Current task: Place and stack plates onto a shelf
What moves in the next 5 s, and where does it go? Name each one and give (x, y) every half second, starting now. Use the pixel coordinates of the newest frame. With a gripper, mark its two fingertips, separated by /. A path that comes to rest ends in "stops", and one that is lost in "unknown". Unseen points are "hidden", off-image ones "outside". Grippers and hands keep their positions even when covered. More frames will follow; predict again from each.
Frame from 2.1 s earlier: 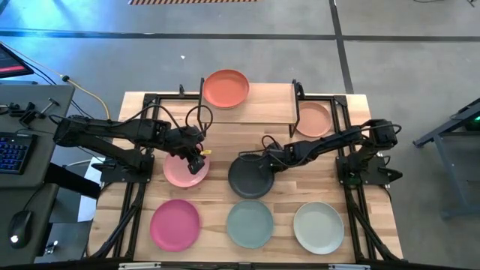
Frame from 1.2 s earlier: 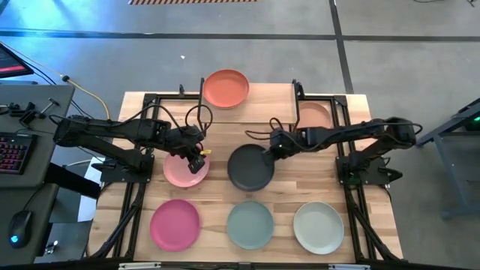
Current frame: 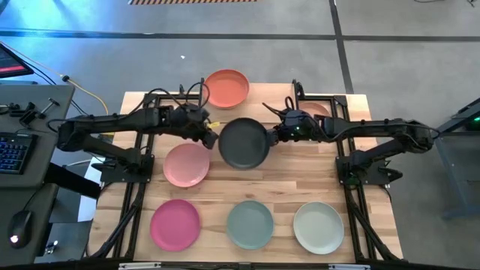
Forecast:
black plate: (244, 143) (245, 143) (243, 143) (244, 137) (246, 130) (235, 88) (223, 78) (225, 81) (226, 84) (228, 87) (229, 88)
robot's left gripper: (216, 135)/(218, 137) (224, 139)/(226, 141) (224, 137)/(224, 137) (227, 136)/(227, 136) (227, 119)/(227, 119) (215, 84)/(215, 84) (202, 77)/(202, 78) (205, 81)/(205, 81) (204, 82)/(207, 82) (206, 86)/(210, 87) (201, 84)/(205, 84)
robot's right gripper: (264, 132)/(264, 132) (264, 131)/(264, 131) (264, 133)/(264, 133) (259, 130)/(262, 128) (272, 106)/(275, 104) (278, 100)/(281, 97) (281, 96)/(284, 93) (283, 93)/(288, 91) stops

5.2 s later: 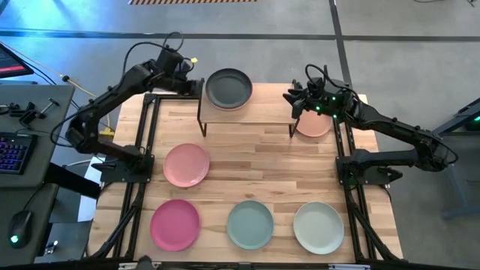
light pink plate: (186, 165) (186, 165) (186, 165) (186, 165) (186, 165) (187, 165) (191, 166) (196, 159) (203, 132) (215, 85) (223, 71)
robot's left gripper: (197, 91)/(201, 92) (181, 121)/(185, 124) (173, 142)/(176, 145) (169, 150)/(173, 153) (167, 153)/(171, 156) (170, 155)/(172, 156) (172, 157)/(172, 157) (176, 152)/(176, 152) (181, 129)/(181, 129) (191, 81)/(191, 81) (201, 66)/(201, 66)

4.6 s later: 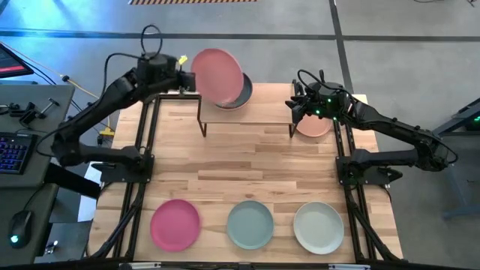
light pink plate: (217, 76) (225, 70) (227, 77) (227, 81) (227, 85) stops
robot's left gripper: (194, 74)/(194, 74) (201, 67)/(201, 67) (205, 74)/(205, 74) (203, 77)/(203, 77) (202, 77)/(204, 77) (201, 79)/(204, 79) (204, 91)/(207, 92) (212, 108)/(215, 110) (211, 124)/(214, 127) (196, 130)/(199, 133) (192, 129)/(195, 132)
robot's right gripper: (285, 102)/(290, 99) (285, 102)/(290, 99) (285, 102)/(290, 99) (285, 102)/(290, 99) (285, 102)/(290, 99) (285, 102)/(290, 99) (294, 115)/(298, 111) (308, 133)/(311, 127) (304, 137)/(305, 130) (311, 133)/(313, 127) (310, 139)/(312, 133)

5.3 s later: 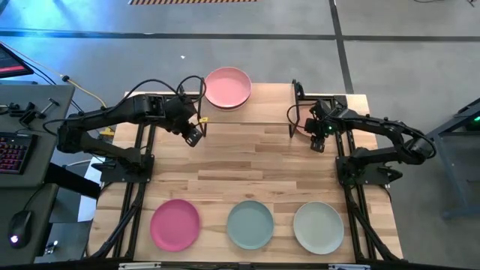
peach plate: (312, 119) (313, 120) (315, 119) (318, 116) (324, 112) (323, 91) (311, 74) (285, 79) (274, 94) stops
robot's right gripper: (310, 140)/(312, 134) (311, 141)/(313, 137) (313, 137)/(313, 137) (312, 136)/(312, 136) (315, 129)/(315, 129) (316, 109)/(316, 109) (309, 83)/(309, 83) (290, 98)/(290, 98) (280, 115)/(280, 115) stops

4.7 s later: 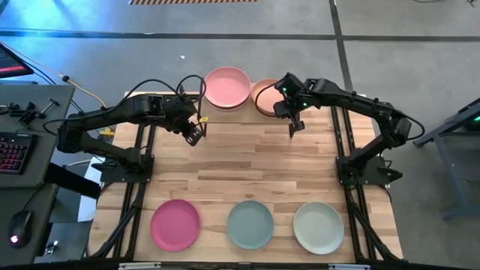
robot's left gripper: (193, 127)/(196, 130) (193, 127)/(196, 130) (194, 138)/(197, 141) (184, 168)/(186, 172) (175, 190)/(176, 195) (167, 204)/(168, 208) (167, 205)/(168, 208) (166, 208)/(168, 212) (159, 201)/(161, 205) stops
robot's right gripper: (281, 114)/(281, 114) (281, 116)/(280, 112) (284, 115)/(283, 110) (281, 130)/(282, 124) (280, 151)/(281, 146) (281, 164)/(282, 158) stops

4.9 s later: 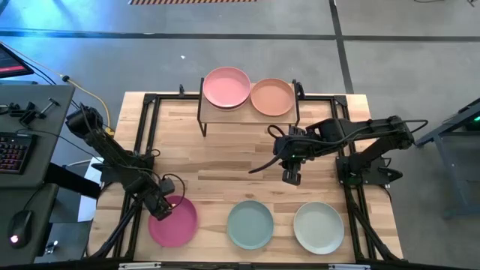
magenta plate: (173, 221) (178, 222) (184, 223) (191, 218) (201, 192) (210, 167) (217, 153) (224, 144) (228, 144) (231, 145) (235, 145)
robot's left gripper: (162, 201)/(164, 205) (165, 206)/(165, 206) (173, 207)/(173, 207) (181, 199)/(181, 199) (188, 176)/(188, 176) (193, 152)/(193, 152) (199, 141)/(199, 141) (203, 137)/(203, 137) (206, 136)/(206, 136) (207, 136)/(207, 136) (209, 136)/(211, 137)
robot's right gripper: (280, 164)/(281, 159) (280, 164)/(281, 159) (280, 164)/(281, 159) (274, 156)/(276, 150) (266, 141)/(269, 133) (252, 119)/(256, 112) (242, 123)/(246, 116) (238, 130)/(243, 123) (240, 132)/(243, 127) (242, 129)/(243, 129) (247, 130)/(247, 130)

